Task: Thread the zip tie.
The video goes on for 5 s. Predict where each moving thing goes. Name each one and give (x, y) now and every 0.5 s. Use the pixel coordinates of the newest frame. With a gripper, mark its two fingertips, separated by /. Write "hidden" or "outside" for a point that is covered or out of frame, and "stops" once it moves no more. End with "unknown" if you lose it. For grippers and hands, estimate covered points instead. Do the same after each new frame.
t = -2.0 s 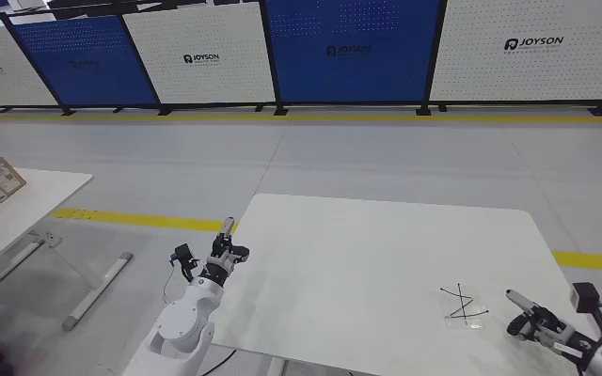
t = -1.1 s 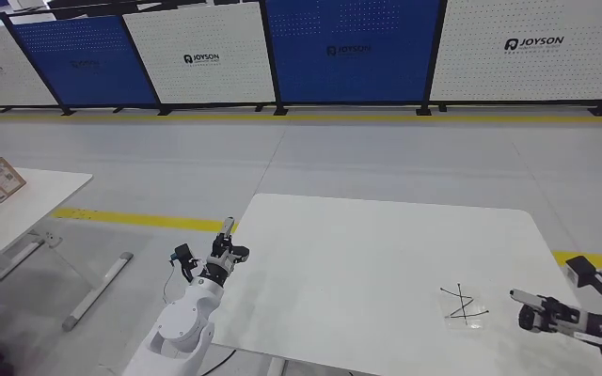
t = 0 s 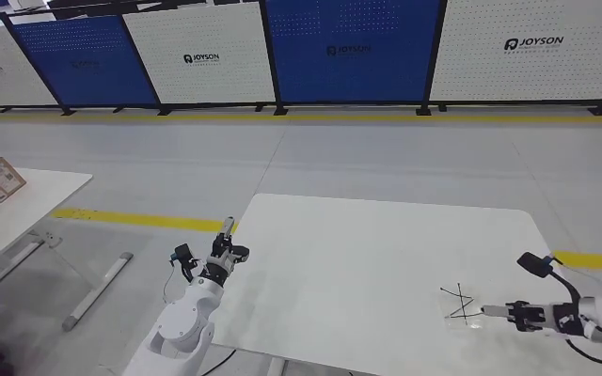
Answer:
black zip tie: (469, 316) (469, 316) (469, 316) (469, 316) (469, 316) (469, 316) (470, 314) (474, 309) (476, 304) (475, 288) (476, 278)
robot's right gripper: (483, 310)/(514, 319) (476, 303)/(511, 314) (475, 304)/(508, 318) (483, 311)/(493, 315) (482, 310)/(491, 314) (481, 308)/(488, 311) (484, 308)/(485, 308) (494, 300)/(494, 300) (496, 303)/(497, 303) (502, 275)/(502, 275) (500, 277)/(500, 277)

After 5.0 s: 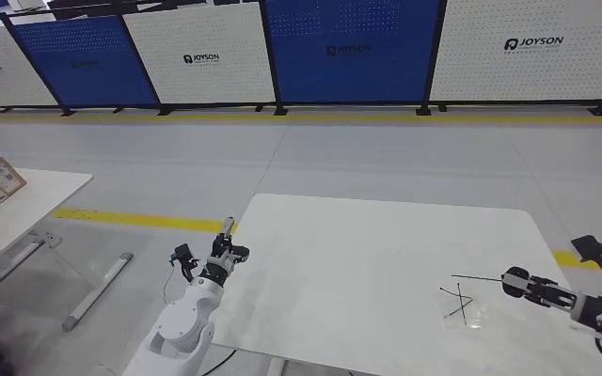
black zip tie: (479, 278) (433, 268) (423, 266) (412, 255) (406, 254) (398, 255) (398, 254) (390, 258) (372, 268) (354, 273) (350, 273)
robot's left gripper: (242, 247)/(231, 215) (242, 247)/(231, 215) (242, 247)/(231, 215) (242, 247)/(231, 215) (242, 247)/(231, 215) (247, 239)/(234, 207) (279, 258)/(281, 228) (291, 275)/(288, 232) (296, 281)/(288, 236) (317, 282)/(305, 231) (325, 284)/(311, 232)
robot's right gripper: (500, 277)/(500, 277) (454, 267)/(454, 266) (445, 266)/(445, 265) (434, 256)/(434, 256) (419, 252)/(420, 252) (418, 255)/(418, 255) (418, 255)/(418, 255) (398, 262)/(398, 261) (389, 268)/(389, 267) (362, 271)/(362, 270) (362, 271)/(363, 271)

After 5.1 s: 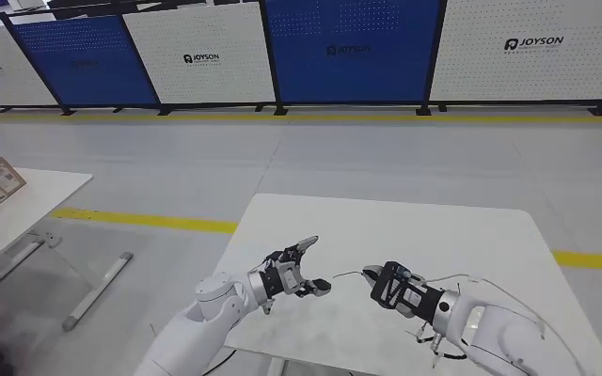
black zip tie: (350, 273) (344, 274) (344, 271) (343, 268) (340, 270) (340, 270) (340, 270) (340, 269) (339, 267) (332, 264) (328, 266)
robot's left gripper: (330, 286)/(316, 233) (332, 286)/(317, 233) (342, 294)/(326, 238) (345, 290)/(327, 234) (344, 270)/(339, 254) (343, 265)/(343, 265) (346, 278)/(339, 256) (347, 278)/(339, 251) (344, 265)/(344, 264) (335, 260)/(334, 259) (329, 264)/(329, 264)
robot's right gripper: (362, 271)/(363, 271) (353, 274)/(353, 273) (353, 274)/(353, 273) (349, 269)/(349, 269) (349, 270)/(349, 269) (349, 270)/(349, 269) (349, 270)/(349, 269) (349, 270)/(349, 269) (349, 270)/(349, 269) (343, 293)/(365, 247) (360, 297)/(395, 244)

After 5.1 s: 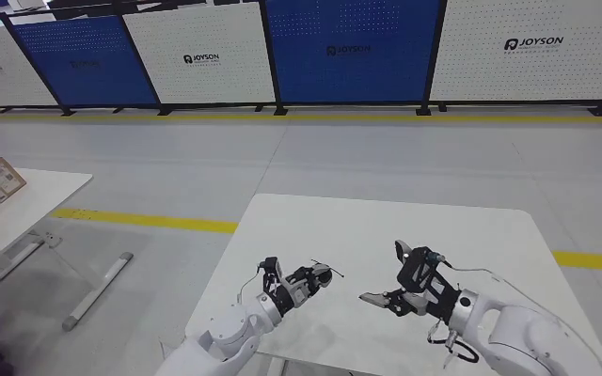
black zip tie: (327, 267) (324, 258) (323, 254) (323, 254) (323, 254) (320, 251) (321, 251) (323, 253) (323, 253) (323, 253) (332, 257)
robot's left gripper: (329, 264)/(329, 264) (325, 255)/(325, 255) stops
robot's right gripper: (360, 297)/(395, 244) (362, 295)/(397, 244) (364, 295)/(399, 251) (364, 295)/(399, 251) (364, 295)/(399, 251) (364, 295)/(399, 251) (364, 299)/(396, 256) (386, 285)/(395, 274) (379, 289)/(382, 285) (360, 279)/(370, 283) (362, 262)/(369, 273)

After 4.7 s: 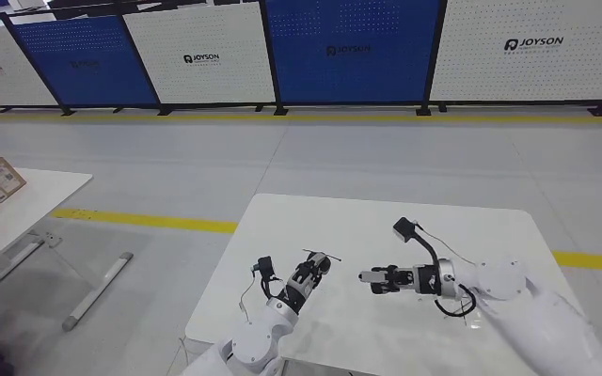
black zip tie: (323, 253) (339, 260) (338, 258) (339, 260) (340, 262) stops
robot's left gripper: (324, 251)/(324, 251) (341, 257)/(341, 257) (340, 256)/(340, 256) (343, 257)/(343, 257) (343, 259)/(343, 259) (340, 274)/(343, 255) (342, 275)/(347, 253) (341, 275)/(342, 252) (348, 266)/(348, 258) (349, 267)/(348, 258) (350, 262)/(350, 262)
robot's right gripper: (361, 276)/(369, 281) (361, 262)/(369, 272) (359, 271)/(365, 281) (352, 269)/(355, 275) (354, 270)/(354, 271) (357, 274)/(357, 274) stops

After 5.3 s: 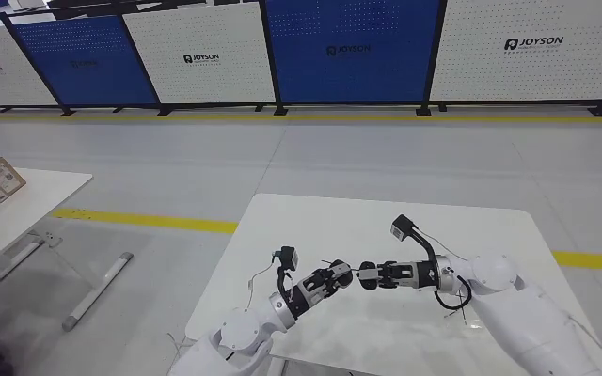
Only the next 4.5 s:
black zip tie: (340, 266) (340, 265) (332, 262) (329, 262) (329, 257) (326, 254) (304, 234) (304, 231) (317, 248) (313, 240)
robot's left gripper: (351, 264)/(351, 264) (350, 265)/(350, 264) (347, 263)/(347, 263) (337, 261)/(337, 261) (340, 259)/(340, 259) (335, 257)/(335, 256) (314, 224)/(313, 224) (307, 227)/(307, 227) (328, 253)/(328, 253) (326, 249)/(326, 248)
robot's right gripper: (356, 275)/(356, 275) (356, 275)/(356, 275) (358, 269)/(358, 272) (413, 254)/(396, 268) stops

